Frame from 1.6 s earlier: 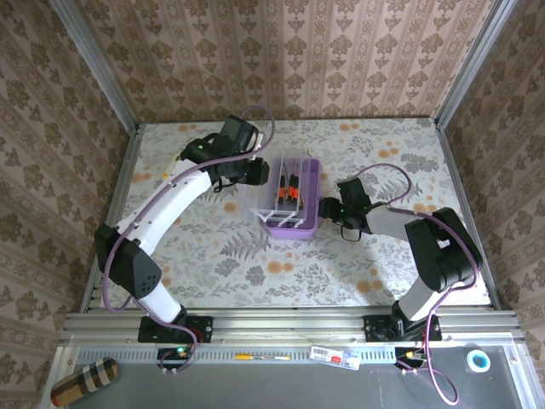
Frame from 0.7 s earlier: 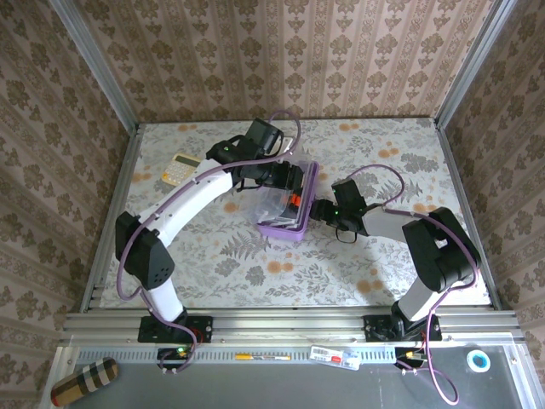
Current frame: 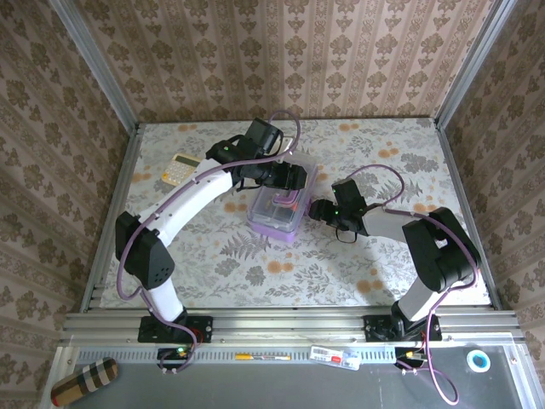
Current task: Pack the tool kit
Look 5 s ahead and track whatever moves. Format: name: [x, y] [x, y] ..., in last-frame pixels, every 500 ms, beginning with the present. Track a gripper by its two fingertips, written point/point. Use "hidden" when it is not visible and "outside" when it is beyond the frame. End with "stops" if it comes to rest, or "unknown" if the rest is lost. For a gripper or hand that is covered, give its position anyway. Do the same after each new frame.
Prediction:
purple toolbox with clear lid: [283, 197] [283, 196] [283, 195] [277, 193] [269, 191] [263, 186] [260, 182] [258, 180] stops
robot's left gripper: [286, 181]/[303, 183] [280, 179]/[298, 182] [262, 172]/[288, 177] [261, 180]/[282, 185] [241, 177]/[262, 177] [238, 176]/[258, 175] [238, 172]/[258, 173] [236, 170]/[255, 169] stops
robot's right gripper: [313, 211]/[329, 217] [313, 211]/[329, 217] [313, 209]/[329, 215] [314, 207]/[330, 213] [314, 206]/[331, 212] [312, 209]/[329, 216] [295, 196]/[307, 207] [287, 181]/[295, 194] [281, 176]/[289, 192] [280, 169]/[284, 187] [284, 171]/[286, 188]

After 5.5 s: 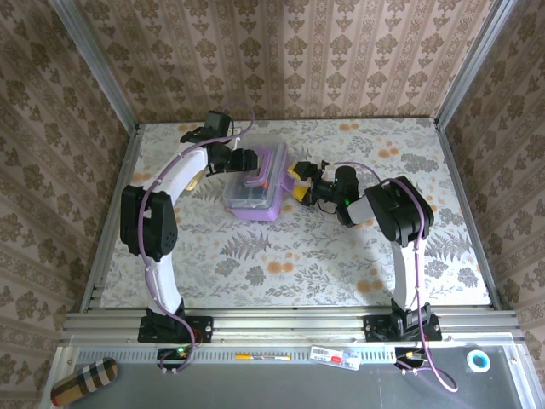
robot's left gripper: [236, 169]/[254, 167] [237, 169]/[255, 168] [240, 169]/[259, 169] [243, 169]/[263, 171] stops
robot's right gripper: [288, 169]/[290, 187] [289, 163]/[290, 179] [286, 163]/[289, 176] [286, 175]/[292, 187] [290, 176]/[296, 185] [290, 176]/[296, 183] [291, 177]/[297, 182] [292, 177]/[296, 180] [288, 175]/[292, 179] [288, 176]/[293, 180] [288, 181]/[293, 185]

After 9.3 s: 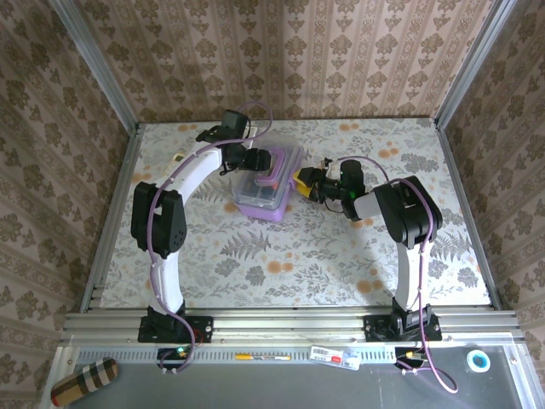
robot's right gripper: [293, 176]/[295, 185] [293, 177]/[296, 185] [293, 177]/[296, 185] [294, 178]/[297, 185] [293, 178]/[297, 186] [292, 178]/[297, 187] [292, 178]/[297, 187] [294, 178]/[300, 189] [303, 180]/[309, 191] [301, 189]/[301, 189] [294, 186]/[294, 186]

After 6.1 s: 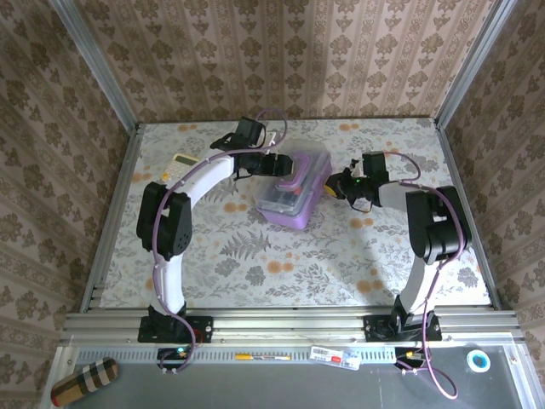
purple toolbox with clear lid: [294, 184] [298, 190] [302, 196] stops
robot's left gripper: [273, 172]/[290, 172] [276, 189]/[299, 187] [258, 186]/[282, 182] [222, 163]/[251, 161] [205, 158]/[231, 156] [183, 175]/[213, 180] [170, 179]/[201, 183] [156, 189]/[187, 188] [164, 207]/[193, 206] [159, 194]/[188, 191] [166, 193]/[195, 192]
robot's right gripper: [323, 184]/[324, 186] [335, 187]/[338, 191] [341, 184]/[346, 190] [346, 160]/[365, 176] [349, 168]/[372, 178] [353, 179]/[382, 175] [356, 189]/[386, 184] [358, 192]/[388, 189] [360, 194]/[389, 192] [367, 183]/[396, 184] [366, 186]/[395, 186]

